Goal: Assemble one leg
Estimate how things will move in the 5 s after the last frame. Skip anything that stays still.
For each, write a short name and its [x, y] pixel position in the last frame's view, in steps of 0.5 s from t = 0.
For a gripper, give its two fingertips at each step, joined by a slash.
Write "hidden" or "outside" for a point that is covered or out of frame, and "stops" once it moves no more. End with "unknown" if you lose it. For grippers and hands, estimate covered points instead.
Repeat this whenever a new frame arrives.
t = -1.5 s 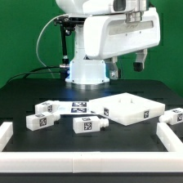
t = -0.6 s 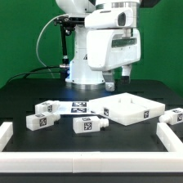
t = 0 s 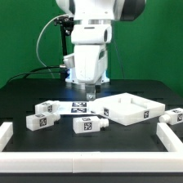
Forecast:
white table leg with tags: [90, 125] [90, 125] [90, 125] [89, 124] [87, 120] [82, 113] [78, 112] stops
gripper: [93, 98]/[98, 92] [90, 102]/[94, 95] [80, 128]/[85, 119] [80, 128]/[83, 122] [73, 113]/[77, 110] [70, 110]/[75, 107] [69, 114]/[75, 111] [66, 107]/[81, 100] [95, 98]/[111, 93] [104, 108]/[120, 102] [97, 116]/[115, 111]

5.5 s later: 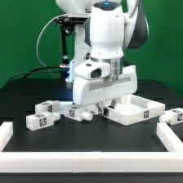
white square tabletop: [128, 108] [130, 105] [131, 88] [128, 92] [119, 106] [122, 113] [122, 126] [126, 131] [129, 136] [132, 140] [134, 141]
gripper: [103, 115]/[110, 113] [103, 108]/[105, 108] [99, 89]/[101, 89] [97, 91]/[99, 91] [85, 103]/[87, 103] [85, 115]/[87, 115] [83, 124]/[85, 124] [85, 137]/[87, 137] [86, 139]/[88, 139] [92, 142]/[94, 142] [88, 142]/[97, 142]

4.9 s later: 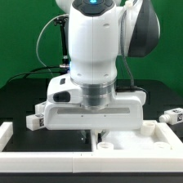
white table leg with tags: [42, 121] [42, 121] [42, 121] [42, 121] [42, 121] [42, 121] [42, 121] [42, 121] [42, 120] [43, 115] [48, 100]
gripper: [92, 142]/[94, 142] [81, 110]/[109, 109] [82, 108]/[111, 107] [54, 105]/[81, 105] [43, 104]/[68, 105] [32, 101]/[55, 102] [23, 104]/[41, 107] [28, 113]/[43, 119] [33, 118]/[45, 123] [39, 114]/[45, 116] [45, 93]/[53, 94]

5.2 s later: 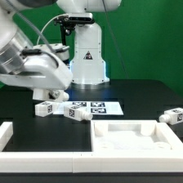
white table leg with tags: [50, 95] [88, 87] [114, 89] [131, 97] [154, 102] [164, 111] [166, 117] [165, 123] [165, 129] [165, 131] [165, 131]
gripper: [45, 96]/[53, 97] [80, 87]/[92, 86] [107, 89]/[120, 89] [118, 94]/[132, 93] [147, 100]/[161, 100] [161, 111]/[176, 111] [157, 113]/[172, 113] [159, 119]/[174, 120] [157, 126]/[171, 127] [158, 127]/[172, 128] [145, 109]/[179, 110]

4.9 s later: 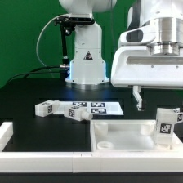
gripper: [147, 111]/[180, 112] [145, 111]/[181, 113] [150, 119]/[181, 122] [157, 119]/[172, 123] [152, 119]/[162, 125] [150, 118]/[155, 124] [151, 117]/[180, 124] [147, 120]/[181, 125] [150, 122]/[181, 124] [156, 123]/[171, 125] [156, 121]/[162, 125]

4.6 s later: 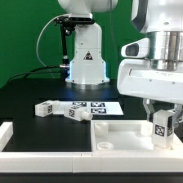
gripper: [156, 122]/[170, 125] [158, 121]/[162, 125] [160, 120]/[168, 125] [151, 120]/[179, 126] [148, 121]/[181, 124] [157, 122]/[171, 124] [160, 121]/[166, 125] [162, 121]/[166, 126] [149, 120]/[174, 126] [147, 122]/[180, 125] [156, 122]/[170, 125]

